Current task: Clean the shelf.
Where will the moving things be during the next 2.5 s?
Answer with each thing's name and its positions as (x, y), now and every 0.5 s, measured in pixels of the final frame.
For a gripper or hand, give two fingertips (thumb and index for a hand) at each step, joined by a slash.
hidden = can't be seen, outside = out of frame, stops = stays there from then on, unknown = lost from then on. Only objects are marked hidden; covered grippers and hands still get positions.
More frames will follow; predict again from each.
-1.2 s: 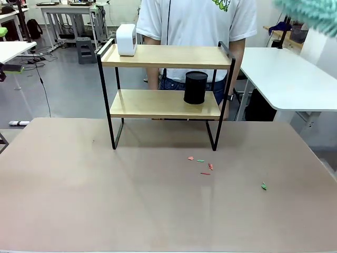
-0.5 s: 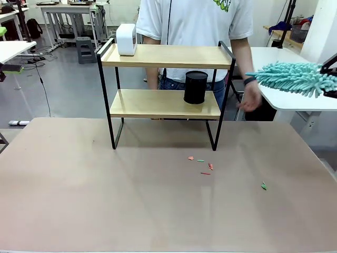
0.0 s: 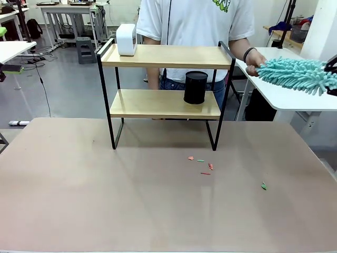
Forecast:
teal fluffy duster: (298, 75) (295, 75) (280, 63) (239, 22) (205, 22) (197, 22)
hand on the left: (161, 112)/(160, 120) (161, 112)/(159, 120) (159, 112)/(157, 120) (153, 113)/(150, 122) (145, 113)/(142, 121) (142, 113)/(140, 121)
hand on the right: (262, 65)/(256, 74) (260, 65)/(255, 73) (249, 63)/(246, 71) (226, 55)/(224, 63) (204, 54)/(201, 62) (197, 55)/(194, 63)
robot's left gripper: (2, 32)/(23, 69) (2, 32)/(23, 69) (2, 32)/(23, 69) (12, 35)/(30, 72) (77, 74)/(83, 106) (66, 65)/(73, 99)
robot's right gripper: (308, 82)/(307, 77) (310, 89)/(308, 68) (307, 93)/(304, 64) (279, 95)/(281, 63) (226, 109)/(226, 78) (240, 102)/(241, 70)

